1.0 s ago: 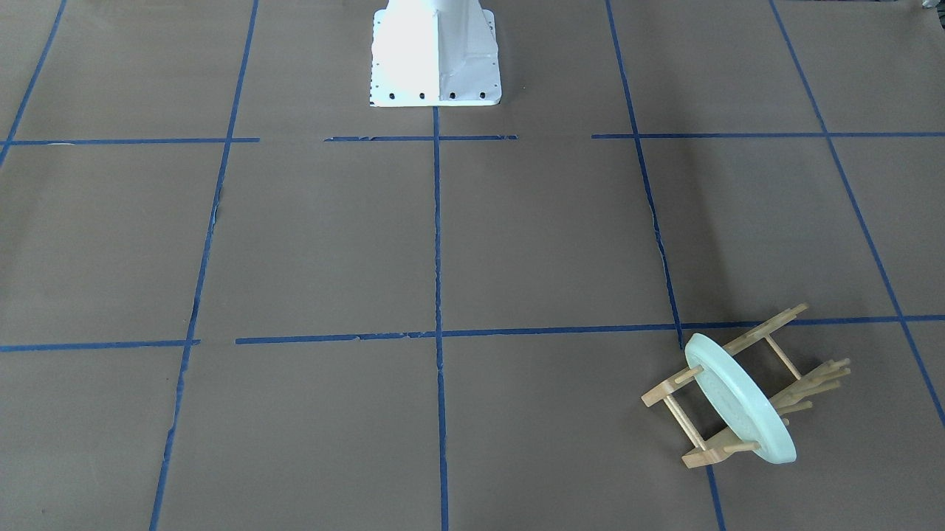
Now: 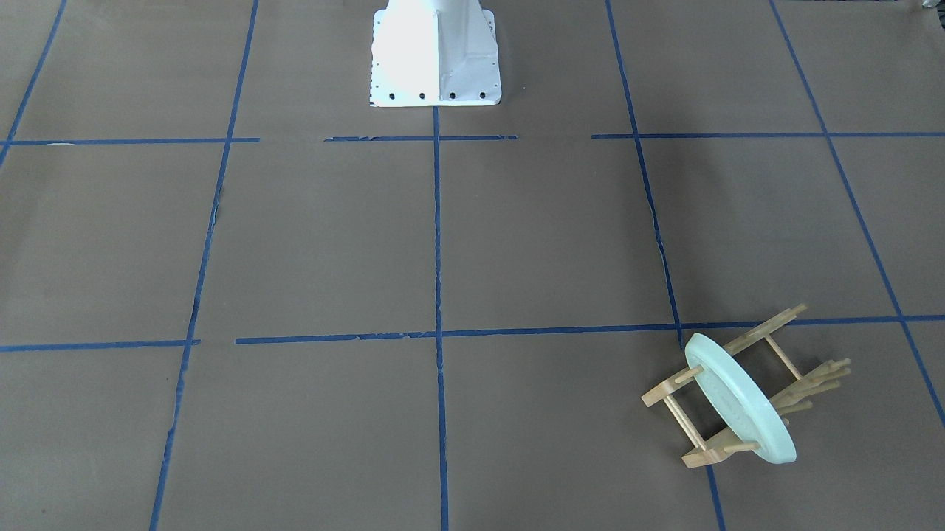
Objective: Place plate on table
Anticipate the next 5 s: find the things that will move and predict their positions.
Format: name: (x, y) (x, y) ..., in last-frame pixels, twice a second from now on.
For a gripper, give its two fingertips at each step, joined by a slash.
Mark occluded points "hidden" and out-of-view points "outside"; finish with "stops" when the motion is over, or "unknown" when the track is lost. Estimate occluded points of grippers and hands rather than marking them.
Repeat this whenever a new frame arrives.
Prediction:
light blue plate: (740, 398) (740, 398) (740, 398) (740, 398) (740, 398) (740, 398) (752, 393) (775, 383) (768, 362) (700, 319) (632, 276)
robot's left gripper: outside outside outside (919, 313)/(888, 311) (825, 374)/(826, 395) (783, 407)/(785, 428) (766, 411)/(766, 428) (779, 415)/(779, 416) (833, 363)/(834, 363) (740, 319)/(740, 319) (600, 295)/(599, 296)

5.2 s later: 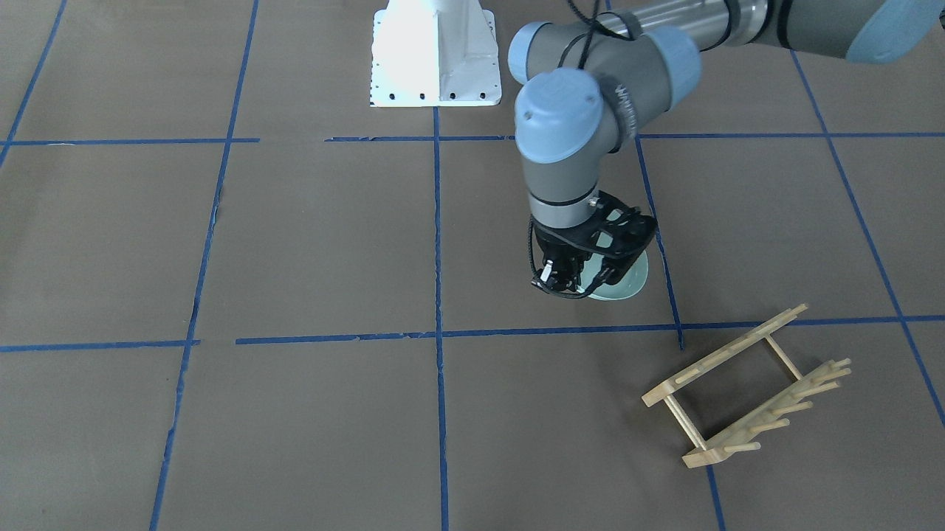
light blue plate: (604, 258) (578, 220) (572, 215) (567, 214) stops
robot's left gripper: (572, 286)/(571, 287) (547, 258)/(547, 259) (539, 248)/(536, 251) (557, 228)/(523, 257) (721, 238)/(653, 264) outside outside outside outside outside outside

